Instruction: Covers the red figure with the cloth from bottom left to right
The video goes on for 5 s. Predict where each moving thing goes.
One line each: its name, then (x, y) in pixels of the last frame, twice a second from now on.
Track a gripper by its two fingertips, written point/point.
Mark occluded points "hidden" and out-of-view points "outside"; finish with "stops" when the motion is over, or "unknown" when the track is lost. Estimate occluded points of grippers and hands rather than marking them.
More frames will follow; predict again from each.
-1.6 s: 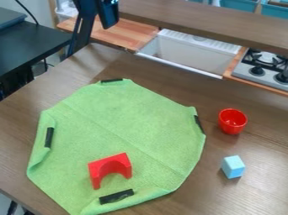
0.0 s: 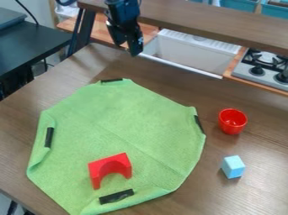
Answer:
black robot gripper: (135, 56)/(118, 45) (126, 58)/(112, 46) (116, 61)/(104, 49) (111, 70)/(101, 58) (107, 89)/(99, 76) (108, 84)/(102, 76) (108, 81)/(105, 78) (108, 81)/(106, 79) (108, 83)/(104, 78) (107, 86)/(100, 77) (107, 85)/(101, 78)

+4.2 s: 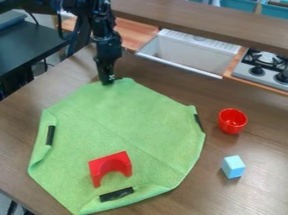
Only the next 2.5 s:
black robot gripper: (108, 84)/(103, 78) (107, 86)/(100, 77) (108, 85)/(102, 79) (108, 83)/(105, 80) (96, 87)/(93, 84) (84, 92)/(81, 88)

